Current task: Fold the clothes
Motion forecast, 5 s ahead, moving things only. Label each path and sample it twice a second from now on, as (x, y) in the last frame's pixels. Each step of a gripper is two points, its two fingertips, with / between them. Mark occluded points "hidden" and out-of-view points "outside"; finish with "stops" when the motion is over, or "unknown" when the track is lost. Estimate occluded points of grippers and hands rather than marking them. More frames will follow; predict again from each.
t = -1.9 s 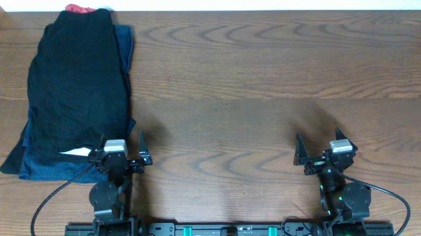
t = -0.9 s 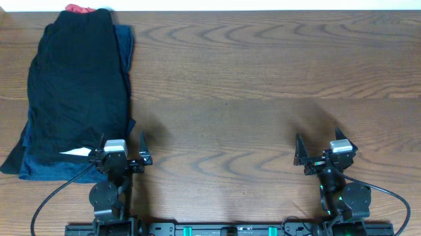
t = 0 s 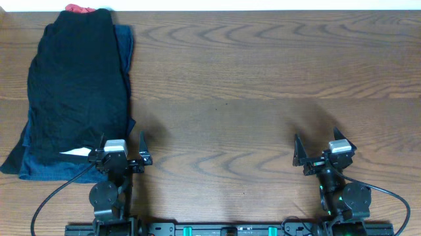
robot's left gripper: (106, 134)/(141, 132) (106, 134)/(141, 132) (97, 116)/(135, 115) (94, 65)/(131, 64) (101, 32)/(135, 33) (102, 53)/(132, 56) (107, 66)/(115, 66) (100, 45)/(101, 45) (147, 24)/(148, 24) (104, 29)/(131, 32) (91, 58)/(117, 59)
robot's right gripper: (296, 135)/(331, 128) (296, 135)/(331, 129) (299, 105)/(337, 97) (286, 49)/(321, 41) (263, 41)/(290, 32) (257, 55)/(281, 47) (257, 54)/(281, 45) (257, 52)/(277, 45) (297, 37)/(321, 33) (297, 43)/(323, 39) (297, 45)/(322, 41)

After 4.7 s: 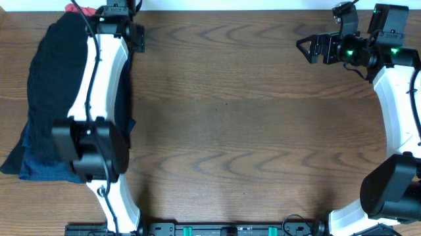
black shorts: (80, 90) (80, 90) (114, 83) (150, 82) (188, 90) (188, 90) (188, 90) (189, 90) (207, 92) (238, 98) (238, 98)
robot's left gripper: (103, 41)/(130, 44) (103, 59)/(106, 59) (125, 55)/(125, 55) (184, 38)/(184, 38) (208, 47)/(209, 48) (209, 48)/(210, 48) (209, 48)/(210, 48) (209, 48)/(210, 48) (195, 52)/(216, 60) (166, 45)/(192, 53) (161, 59)/(184, 67)
robot's right gripper: (297, 44)/(323, 40) (297, 45)/(322, 41) (298, 45)/(322, 42) (298, 45)/(323, 42) (306, 51)/(331, 50) (268, 62)/(285, 67) (245, 65)/(258, 77) (242, 59)/(242, 59) (280, 52)/(280, 52) (312, 55)/(312, 55) (314, 56)/(314, 56)

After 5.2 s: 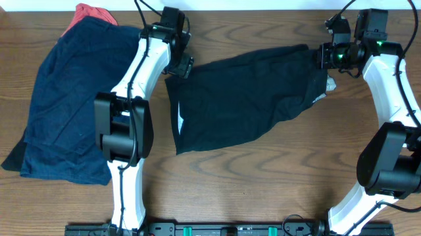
black shorts: (238, 98) (238, 98) (237, 89) (236, 69) (249, 73) (279, 98) (303, 117) (308, 112) (311, 109) stops
robot's left gripper: (163, 64)/(184, 72) (177, 72)/(183, 74) (178, 75)/(179, 76) (157, 25)/(157, 25) (115, 27)/(117, 27) (83, 53)/(84, 53) (142, 6)/(143, 6) (174, 30)/(174, 30) (187, 42)/(187, 42) (200, 62)/(213, 71) (210, 71)/(227, 89)
robot's right gripper: (314, 56)/(314, 56) (314, 55)/(314, 55) (314, 55)/(314, 55) (337, 44)/(337, 44) (390, 37)/(390, 37) (413, 61)/(413, 61) (379, 39)/(379, 39) (338, 37)/(338, 37) (343, 21)/(367, 29) (338, 34)/(365, 43) (328, 48)/(354, 57)

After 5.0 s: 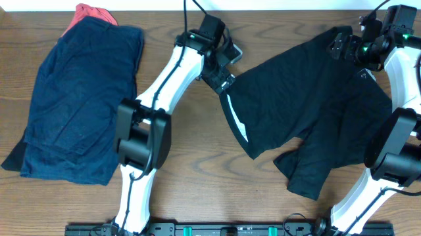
black shorts: (312, 110) (312, 110) (307, 106) (288, 92) (267, 80) stops
robot's left gripper: (210, 69)/(227, 88) (214, 77)/(226, 93) (222, 79)/(222, 79) (185, 32)/(186, 32) (165, 47)/(192, 54) (185, 100)/(209, 115) (209, 134)/(225, 151) (219, 130)/(233, 148) (219, 142)/(230, 158) (230, 144)/(240, 158) (236, 150)/(237, 152)
robot's right gripper: (328, 48)/(354, 57) (327, 48)/(353, 57) (327, 49)/(353, 58) (325, 50)/(351, 59) (324, 50)/(351, 59) (324, 51)/(350, 60) (324, 52)/(350, 62) (323, 54)/(349, 63) stops

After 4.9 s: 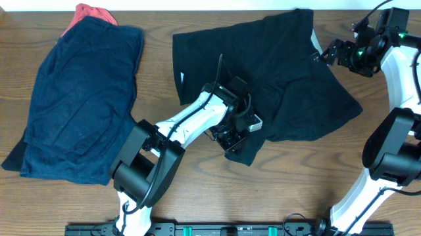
black shorts: (267, 80) (267, 80) (267, 80) (267, 80) (267, 80) (267, 79) (266, 78) (262, 77) (257, 75) (254, 74) (247, 78)
robot's left gripper: (235, 148)/(239, 154) (230, 142)/(230, 142) (218, 133)/(231, 144) (228, 144)/(241, 154) (235, 152)/(236, 153) (226, 130)/(226, 131) (193, 75)/(193, 75) (157, 65)/(186, 72) (167, 108)/(195, 115) (174, 108)/(200, 115) (193, 113)/(193, 113)

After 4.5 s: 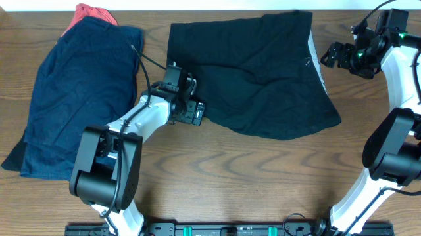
black shorts: (254, 74) (247, 78) (240, 82) (240, 81) (240, 82) (240, 82) (239, 82) (231, 88) (225, 91) stops
robot's left gripper: (174, 108)/(200, 115) (193, 113)/(193, 113) (182, 119)/(183, 120) (169, 98)/(188, 100) (156, 115)/(186, 116) (173, 121)/(190, 122) (182, 116)/(188, 117) (170, 142)/(171, 142) (169, 144)/(170, 144) stops
robot's right gripper: (322, 60)/(349, 69) (321, 60)/(348, 69) (321, 61)/(347, 70) (320, 63)/(347, 72) (320, 62)/(347, 72) (320, 62)/(347, 71) (320, 62)/(347, 72) (317, 76)/(343, 86) (302, 89)/(334, 96) (278, 131)/(310, 134) (292, 142)/(302, 144)

